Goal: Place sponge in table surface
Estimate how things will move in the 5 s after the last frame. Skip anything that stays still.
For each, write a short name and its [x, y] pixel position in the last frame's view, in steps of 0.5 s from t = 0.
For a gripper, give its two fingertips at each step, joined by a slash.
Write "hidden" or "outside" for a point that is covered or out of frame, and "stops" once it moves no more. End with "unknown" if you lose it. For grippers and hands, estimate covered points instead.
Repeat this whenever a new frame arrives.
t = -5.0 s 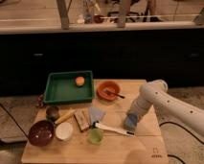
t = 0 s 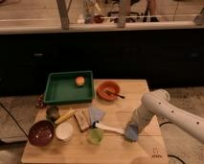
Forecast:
blue sponge: [131, 132] [131, 133] [131, 133] [131, 134] [131, 134] [131, 134] [133, 134] [135, 133] stops
robot's right gripper: [133, 130]/[132, 129] [133, 131]/[132, 130] [133, 131]/[132, 130] [133, 132]/[131, 130] [134, 132]/[131, 130] [135, 133]/[129, 130] [142, 137]/[124, 125] [145, 136]/[125, 123] [147, 135]/[127, 121] [149, 133]/[130, 118] [150, 133]/[131, 117]

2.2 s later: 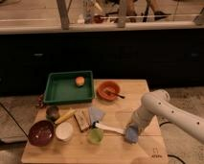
blue sponge: [131, 134] [132, 134] [133, 134] [136, 133] stops
robot's right gripper: [134, 132]/[131, 130] [138, 135]/[127, 128] [144, 137]/[124, 124] [145, 136]/[125, 122] [147, 134]/[127, 121] [150, 133]/[131, 117] stops

